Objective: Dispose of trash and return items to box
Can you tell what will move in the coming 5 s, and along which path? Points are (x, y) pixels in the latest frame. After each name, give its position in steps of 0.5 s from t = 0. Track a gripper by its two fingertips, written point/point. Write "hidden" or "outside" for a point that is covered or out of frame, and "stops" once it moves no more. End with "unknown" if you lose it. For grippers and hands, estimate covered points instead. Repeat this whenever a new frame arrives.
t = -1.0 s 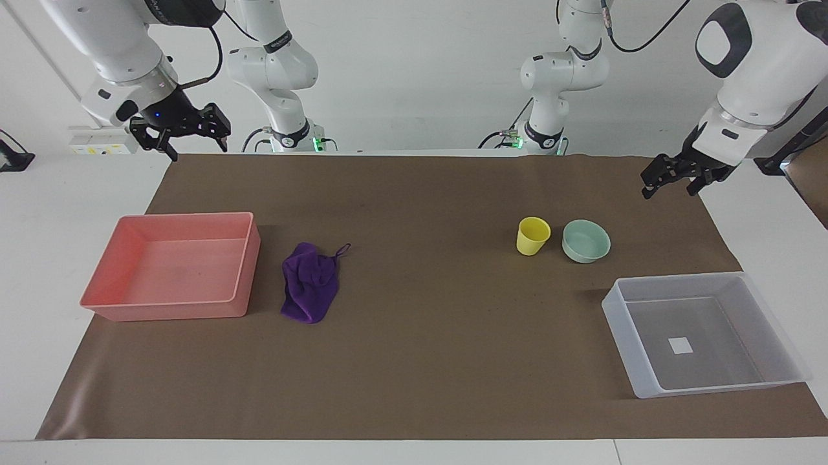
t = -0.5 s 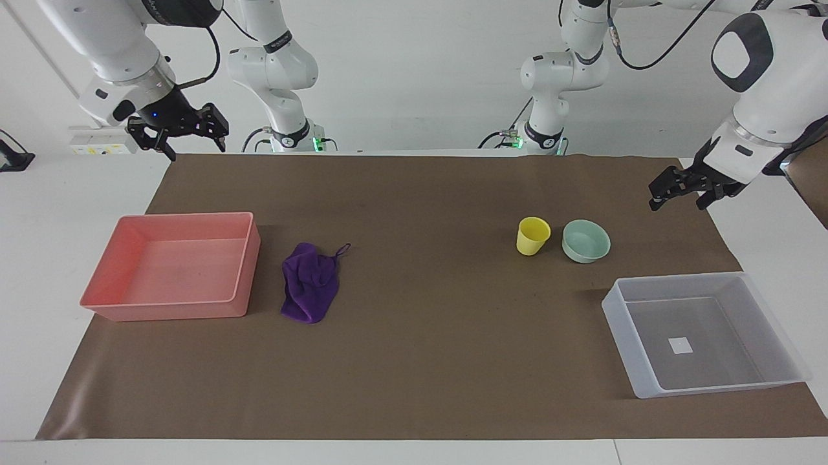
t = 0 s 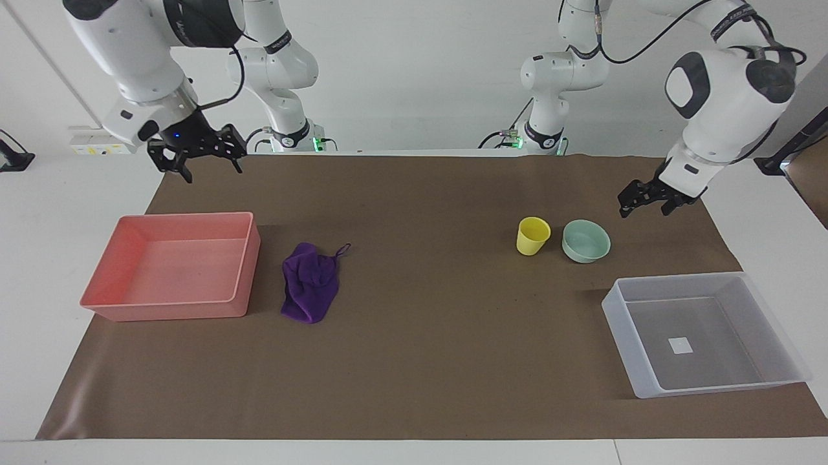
purple cloth: (310, 282) (310, 282) (310, 283) (307, 287) (281, 272) (235, 232) (189, 240) (203, 251) (211, 264) stops
mint green bowl: (586, 240) (586, 240) (577, 231) (581, 227) (613, 221) (677, 282) (668, 339) stops
yellow cup: (533, 236) (533, 236) (533, 236) (533, 236) (533, 236) (533, 236) (533, 236) (533, 236) (533, 236) (533, 236) (556, 246)
robot's left gripper: (625, 215)/(663, 213) (581, 223)/(612, 219) (587, 230)/(593, 229) (595, 228)/(596, 228) (632, 212)/(634, 212) (704, 279)/(705, 279) (683, 328)/(693, 325) (675, 268)/(710, 260) (547, 231)/(579, 224) (538, 236)/(551, 232) (560, 242)/(561, 242)
robot's right gripper: (194, 181)/(240, 172) (275, 252)/(314, 244) (285, 280)/(319, 273) (298, 283)/(305, 282) (273, 266)/(279, 266) (220, 219)/(227, 219) (176, 232)/(183, 231) (188, 243)/(201, 242) (172, 238)/(213, 234) (205, 229)/(248, 224) (191, 180)/(238, 174)

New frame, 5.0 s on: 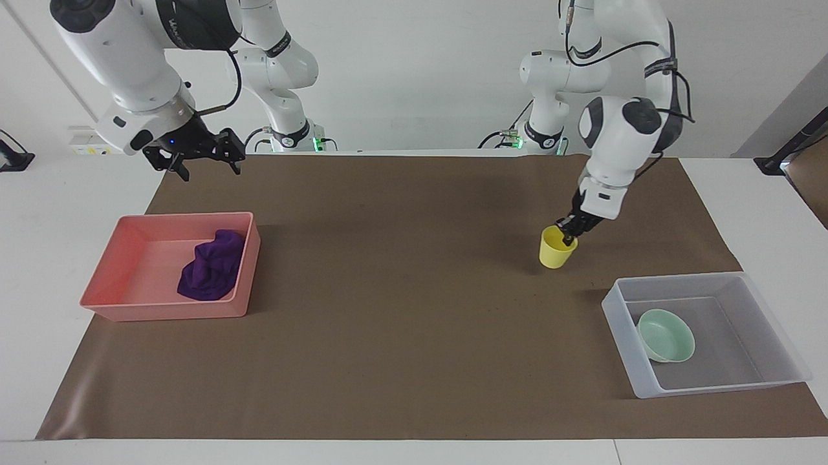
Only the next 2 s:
yellow cup: (558, 247) (660, 299) (677, 326) stops
robot's left gripper: (568, 245)/(569, 244) (700, 291)/(701, 290) (679, 322)/(688, 315) (668, 265)/(699, 251) (632, 180)/(674, 176)
robot's right gripper: (189, 176)/(236, 171) (181, 156)/(228, 152) stops

